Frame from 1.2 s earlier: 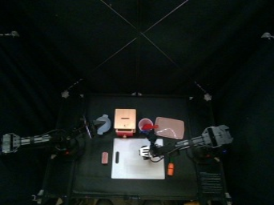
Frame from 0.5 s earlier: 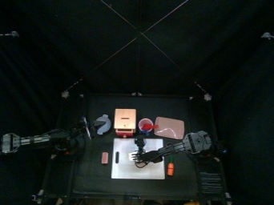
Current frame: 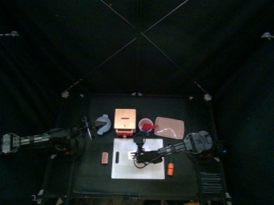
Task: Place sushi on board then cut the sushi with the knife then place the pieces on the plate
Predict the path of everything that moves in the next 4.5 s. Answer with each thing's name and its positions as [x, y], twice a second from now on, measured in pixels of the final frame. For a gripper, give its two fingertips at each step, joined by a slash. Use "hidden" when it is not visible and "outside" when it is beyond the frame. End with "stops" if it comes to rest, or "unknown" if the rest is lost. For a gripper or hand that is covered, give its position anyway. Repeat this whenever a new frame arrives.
left gripper: [107, 122]/[107, 123] [107, 120]/[107, 121] [106, 116]/[106, 117] [105, 112]/[105, 113] [104, 111]/[104, 113] [104, 111]/[104, 112] stops
right gripper: [139, 164]/[138, 150] [150, 159]/[149, 147] [165, 146]/[172, 135] [169, 136]/[171, 124] [165, 135]/[164, 124] [160, 134]/[158, 124] [158, 133]/[156, 123] [157, 131]/[156, 125] stops

